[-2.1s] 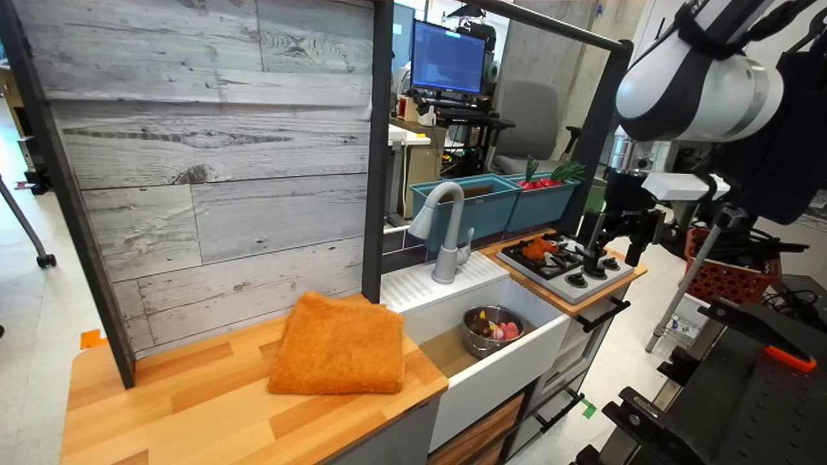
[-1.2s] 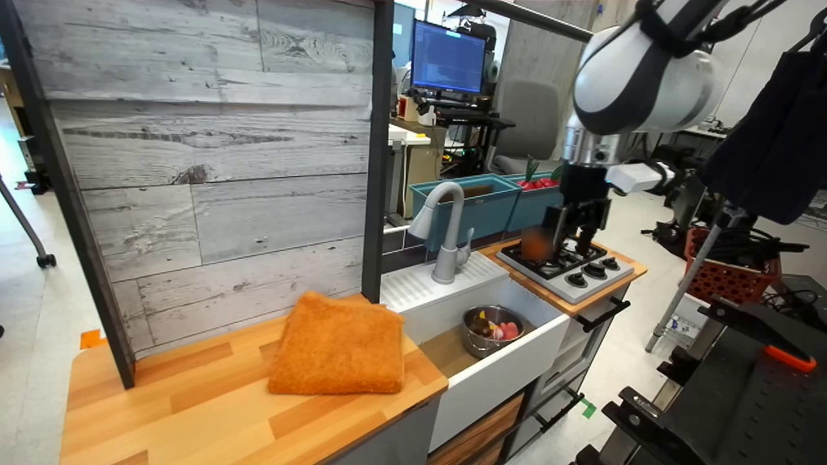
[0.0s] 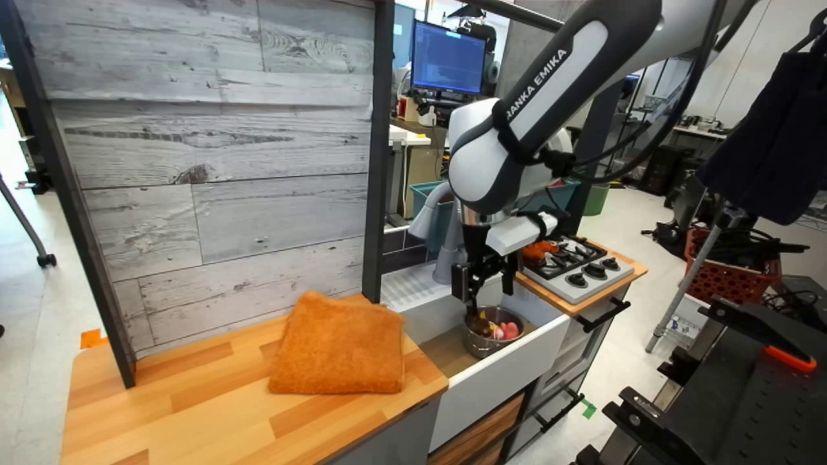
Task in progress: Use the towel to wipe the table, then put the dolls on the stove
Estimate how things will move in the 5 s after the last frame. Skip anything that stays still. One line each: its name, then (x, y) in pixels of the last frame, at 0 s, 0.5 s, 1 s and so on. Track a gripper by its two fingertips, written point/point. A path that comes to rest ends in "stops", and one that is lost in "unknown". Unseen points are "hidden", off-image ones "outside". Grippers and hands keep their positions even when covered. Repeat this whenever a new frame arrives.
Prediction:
brown plush doll: (482, 325) (482, 325) (482, 325) (482, 326) (482, 326) (483, 319) (517, 270) (584, 218) (589, 226) (595, 227) (586, 231)
gripper: (507, 293)/(475, 313) (526, 311)/(496, 329) (511, 307)/(486, 322) (506, 317)/(482, 332) (494, 325)/(487, 330) (493, 318)/(491, 319) (529, 271)/(527, 272) (603, 217)/(600, 217) (606, 222)/(604, 222) (606, 231)/(604, 230) (596, 217)/(590, 212)

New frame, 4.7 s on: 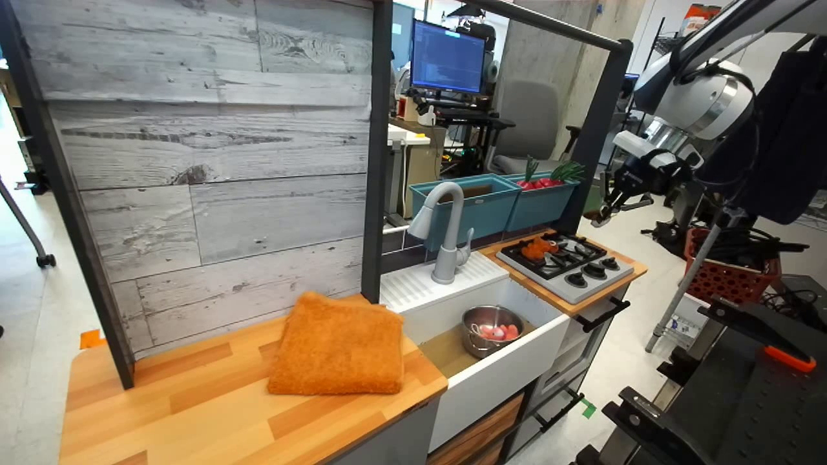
brown plush doll: (596, 217) (578, 244) stops
gripper: (605, 220)/(603, 219) (588, 221)/(574, 210) (578, 234)/(544, 213) (579, 220)/(543, 199) (622, 237)/(576, 223) (660, 229)/(609, 223) (682, 234)/(631, 235) (718, 227)/(679, 239) (688, 226)/(652, 237) (596, 243)/(568, 255) (566, 266)/(540, 282)

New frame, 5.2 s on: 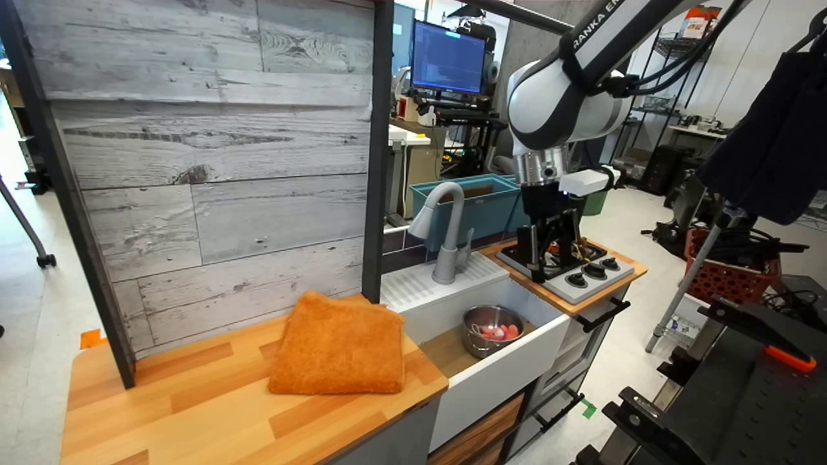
pink plush doll: (500, 332) (500, 332) (499, 331) (494, 330) (481, 334) (471, 339) (470, 339) (468, 340) (465, 341) stops
steel pot: (492, 332) (492, 332) (491, 331) (485, 330) (474, 333) (467, 336) (467, 336) (465, 336) (462, 338) stops
gripper: (567, 266)/(541, 282) (538, 274)/(508, 289) (505, 302)/(477, 316) (510, 312)/(482, 326) (501, 317)/(484, 325) (506, 310)/(473, 326) (489, 310)/(457, 326) (492, 314)/(460, 330) (485, 321)/(467, 330) (490, 303)/(461, 318) (490, 305)/(461, 321)

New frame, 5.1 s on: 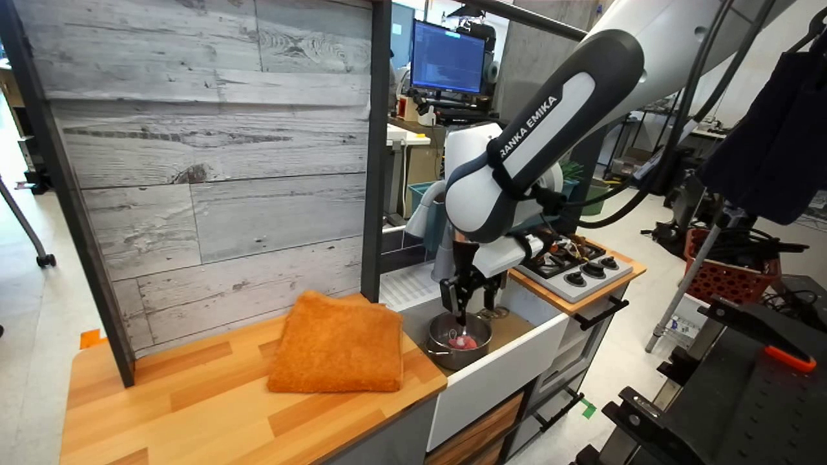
pink plush doll: (461, 342) (463, 344) (465, 344) (467, 341) (469, 338) (481, 319) (515, 269) (548, 219) (560, 212) (562, 227) (563, 242)
steel pot: (459, 340) (460, 341) (459, 342) (463, 340) (467, 337) (466, 337) (455, 342) (443, 347) stops
gripper: (489, 308)/(463, 323) (471, 323)/(461, 329) (481, 336)/(456, 355) (486, 334)/(459, 353) (476, 344)/(466, 350) (471, 331)/(468, 333) (486, 271)/(482, 272) (549, 210)/(545, 209) (573, 216)/(568, 214) (575, 223)/(556, 215) (592, 226)/(554, 214)

